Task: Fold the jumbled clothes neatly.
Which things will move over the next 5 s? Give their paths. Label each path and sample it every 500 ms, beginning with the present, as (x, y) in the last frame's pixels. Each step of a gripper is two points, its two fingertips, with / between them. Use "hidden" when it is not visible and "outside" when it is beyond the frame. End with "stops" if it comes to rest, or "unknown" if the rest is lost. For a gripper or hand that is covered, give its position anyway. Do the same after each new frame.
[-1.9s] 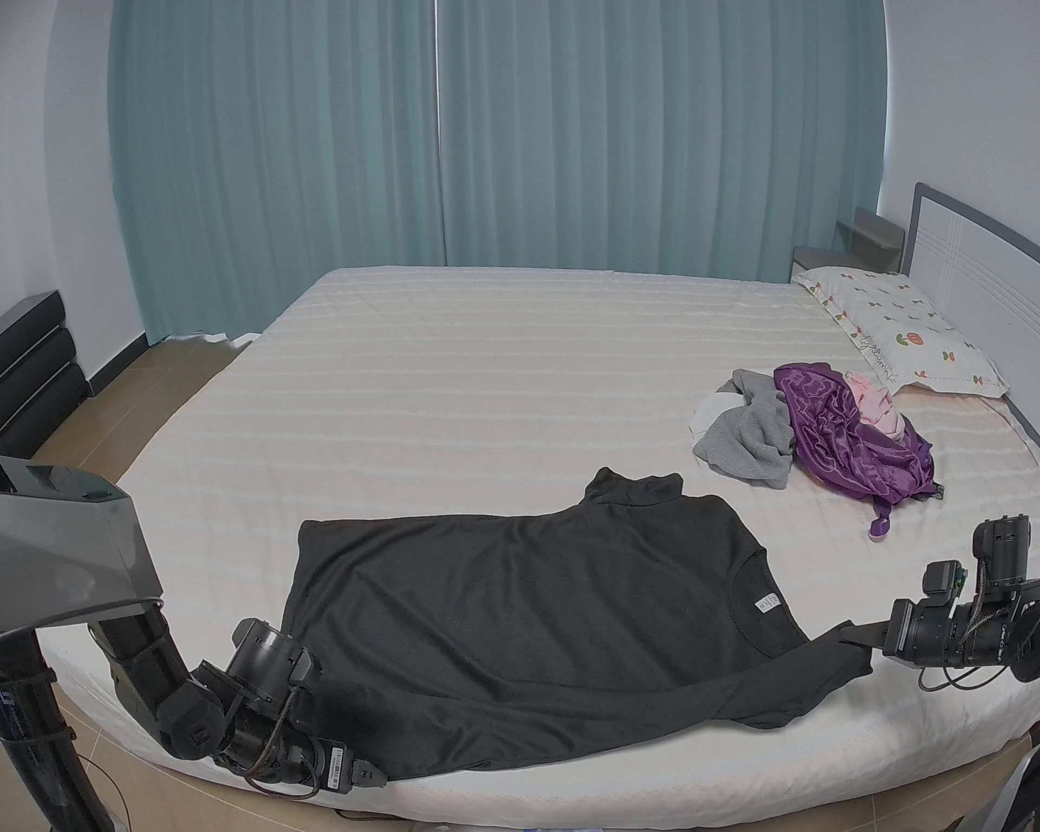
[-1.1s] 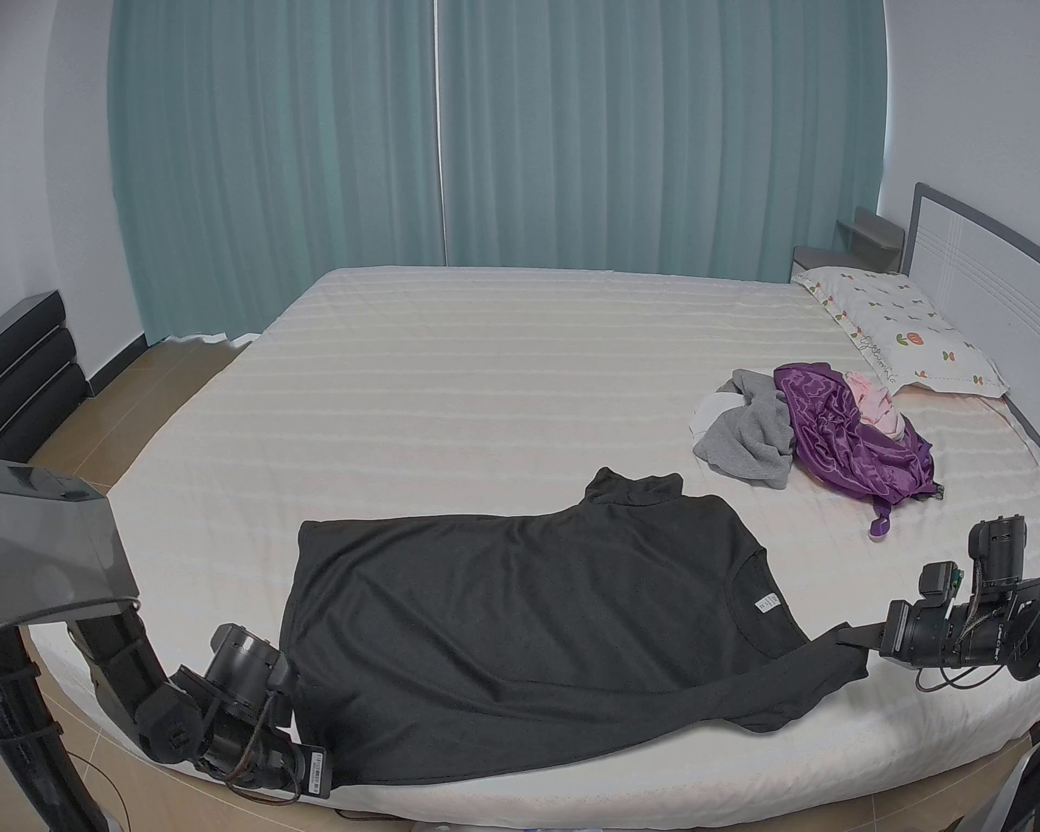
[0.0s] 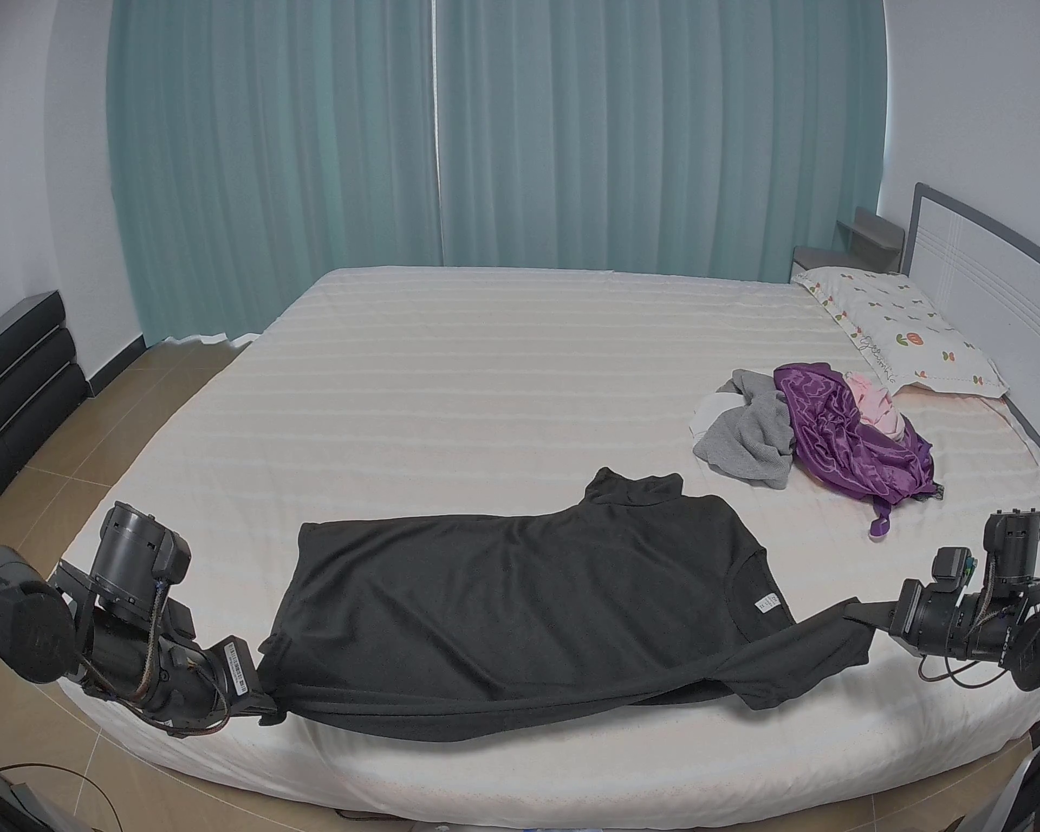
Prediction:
black T-shirt: (544, 614) (542, 621) (543, 616) (546, 610) (548, 607) (549, 606) (549, 605) (549, 600) (549, 592) (549, 583) (549, 580)
robot's left gripper: (268, 706)/(273, 704) (270, 740)/(274, 738) (283, 704)/(288, 702) (279, 647)/(282, 644) (296, 633)/(300, 630) (286, 649)/(334, 607) (273, 658)/(324, 602) (271, 682)/(318, 621) (281, 685)/(325, 624) (285, 692)/(329, 631) (287, 693)/(330, 632)
robot's right gripper: (848, 611)/(850, 613) (848, 647)/(850, 648) (837, 616)/(839, 617) (811, 585)/(813, 587) (790, 587)/(793, 588) (761, 576)/(790, 601) (759, 567)/(790, 608) (734, 609)/(765, 659) (728, 599)/(754, 656) (721, 590)/(749, 646) (724, 581)/(752, 637)

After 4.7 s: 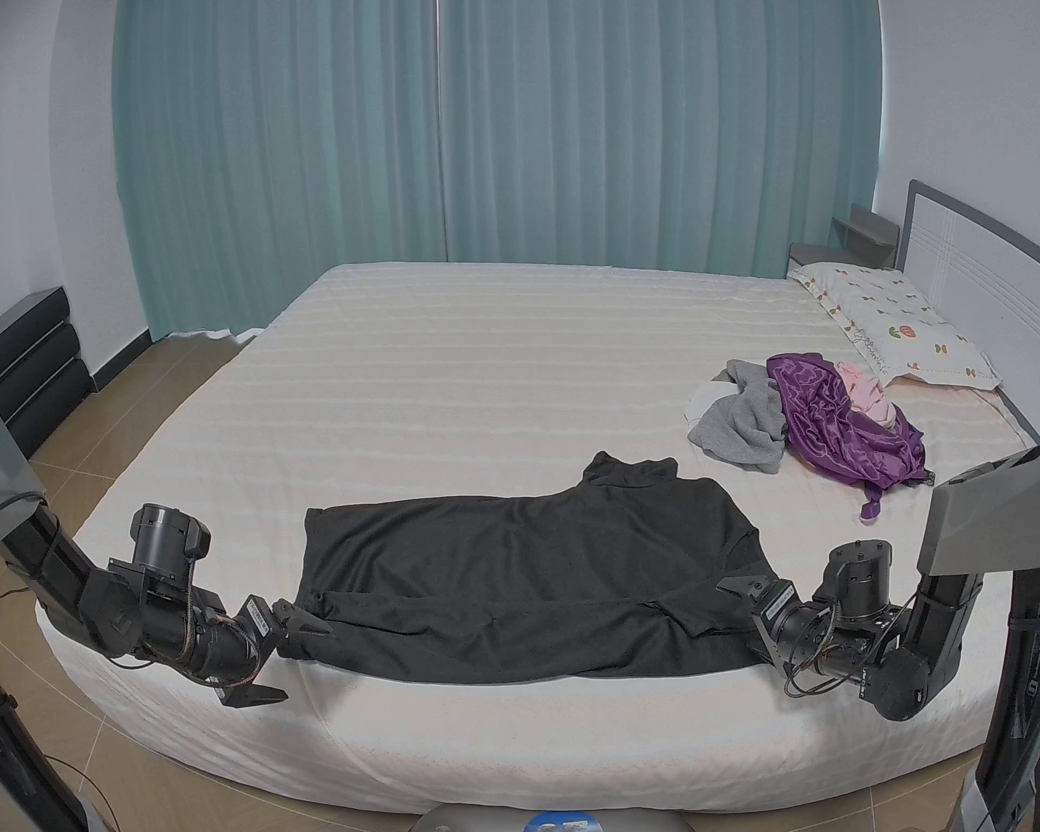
robot's left gripper: (286, 692)/(330, 631) (287, 693)/(330, 632) (286, 694)/(330, 633) (286, 693)/(330, 633) (286, 694)/(330, 633) (286, 694)/(330, 633) (286, 695)/(330, 634) (286, 695)/(330, 634) (286, 696)/(330, 635) (283, 687)/(325, 624) (271, 625)/(317, 563)
robot's right gripper: (723, 586)/(751, 643) (730, 587)/(750, 628) (742, 607)/(743, 609) (747, 615)/(749, 618) (724, 588)/(754, 643) (733, 596)/(743, 615) (743, 605)/(745, 608) (746, 615)/(748, 618) (738, 632)/(767, 665) (765, 576)/(797, 631) (771, 570)/(801, 625)

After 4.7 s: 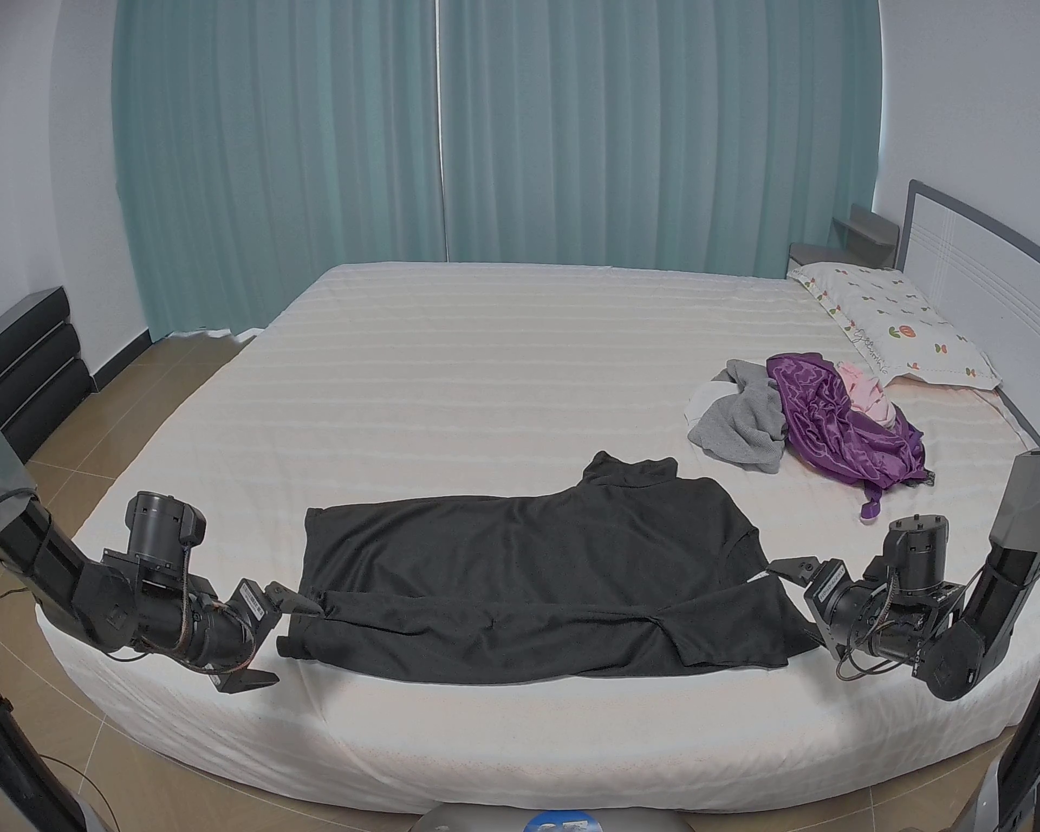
robot's left gripper: (277, 676)/(320, 612) (287, 611)/(338, 553) (317, 596)/(372, 545) (310, 546)/(346, 485) (304, 577)/(352, 522) (312, 574)/(365, 531) (337, 572)/(340, 570) (315, 547)/(318, 544) (304, 566)/(349, 531) (319, 587)/(370, 556) (326, 576)/(330, 574)

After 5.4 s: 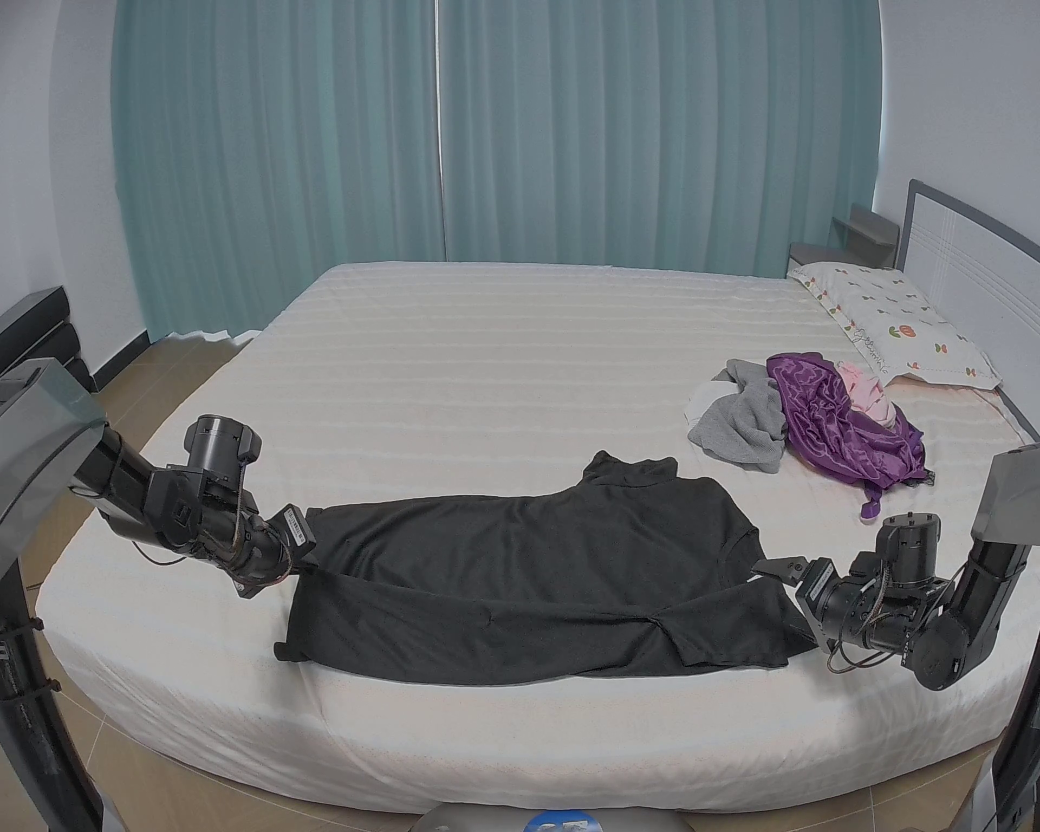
robot's left gripper: (310, 566)/(314, 563) (303, 571)/(307, 567) (302, 571)/(306, 568) (301, 570)/(305, 567) (299, 576)/(303, 572) (296, 575)/(299, 572) (288, 576)/(291, 573) (272, 585)/(276, 581) (255, 593)/(259, 590) (243, 614)/(246, 610) (238, 640)/(242, 637)
robot's right gripper: (758, 569)/(788, 620) (757, 549)/(792, 581) (737, 555)/(774, 578) (733, 546)/(770, 567) (729, 550)/(766, 571) (752, 573)/(756, 575) (767, 568)/(769, 569) (798, 566)/(800, 567) (820, 573)/(821, 574) (830, 579)/(832, 580) (835, 588)/(837, 589)

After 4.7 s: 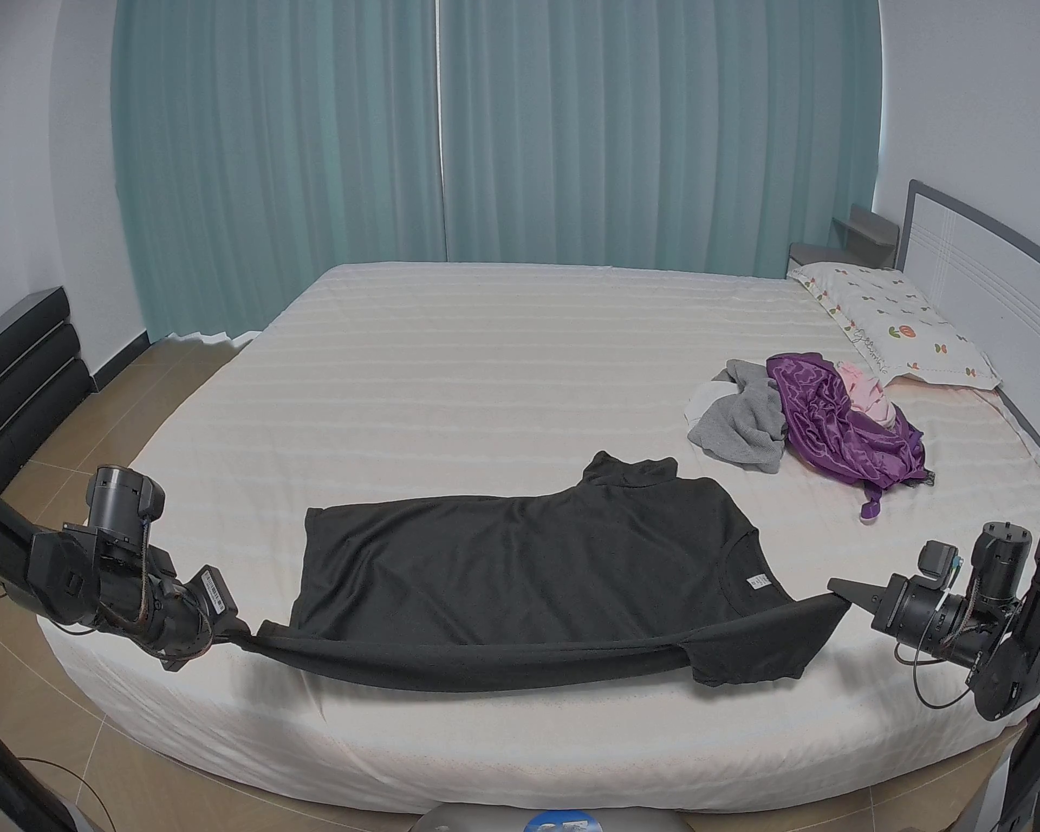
black T-shirt: (548, 588) (548, 591) (544, 603) (543, 610) (544, 605) (543, 596) (543, 593) (543, 593) (543, 593) (542, 607) (541, 614)
robot's left gripper: (242, 632)/(246, 628) (238, 654)/(242, 651) (236, 680)/(240, 677) (236, 702)/(240, 700) (238, 679)/(242, 677) (253, 626)/(257, 623) (280, 616)/(284, 613) (293, 621)/(298, 618) (267, 639)/(319, 595) (255, 623)/(297, 564) (261, 591)/(302, 534)
robot's right gripper: (833, 584)/(834, 585) (838, 592)/(839, 593) (834, 642)/(836, 643) (840, 666)/(842, 667) (842, 645)/(844, 646) (824, 598)/(826, 599) (795, 586)/(797, 587) (775, 589)/(777, 590) (763, 555)/(797, 585) (779, 541)/(802, 584) (771, 552)/(795, 595)

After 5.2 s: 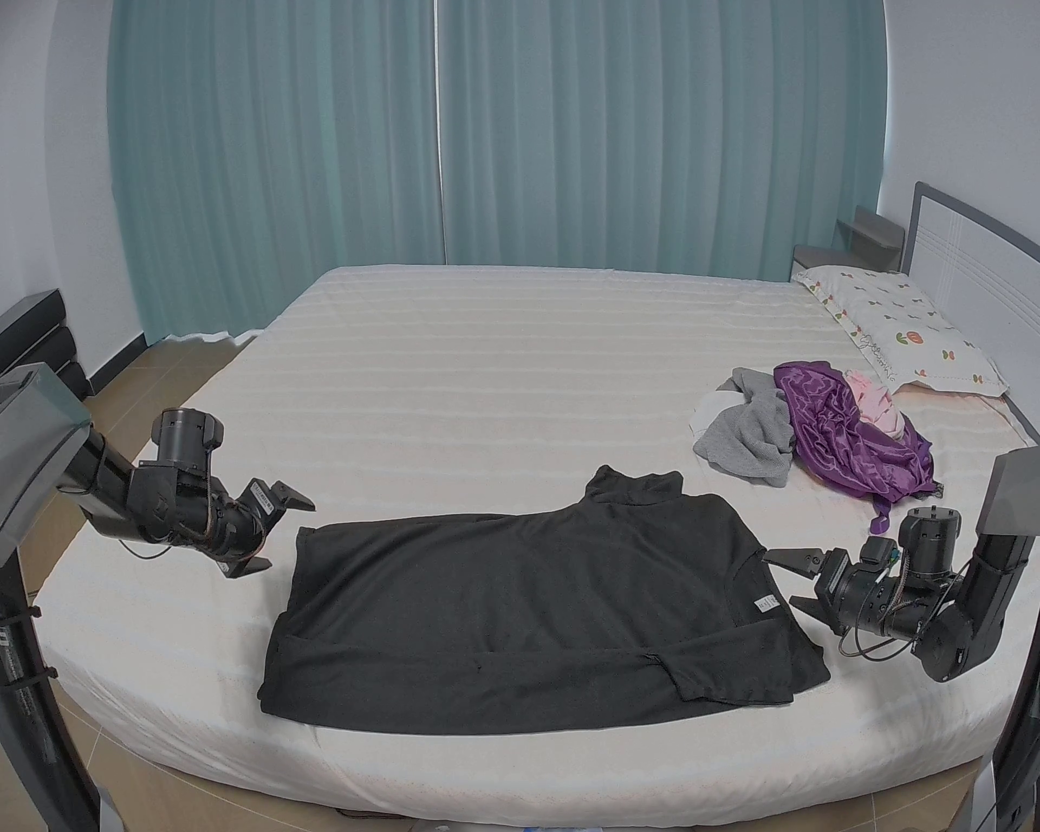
robot's left gripper: (269, 562)/(310, 507) (291, 518)/(331, 472) (295, 542)/(335, 498) (310, 527)/(313, 525) (295, 521)/(297, 519) (295, 512)/(297, 510) (295, 520)/(297, 518) stops
robot's right gripper: (767, 557)/(792, 600) (760, 568)/(786, 611) (759, 574)/(784, 616) (760, 573)/(785, 616) (759, 574)/(785, 617) (759, 572)/(784, 615) (752, 533)/(783, 574) (713, 492)/(753, 530) (695, 482)/(740, 513) (683, 459)/(729, 489) (694, 460)/(737, 490)

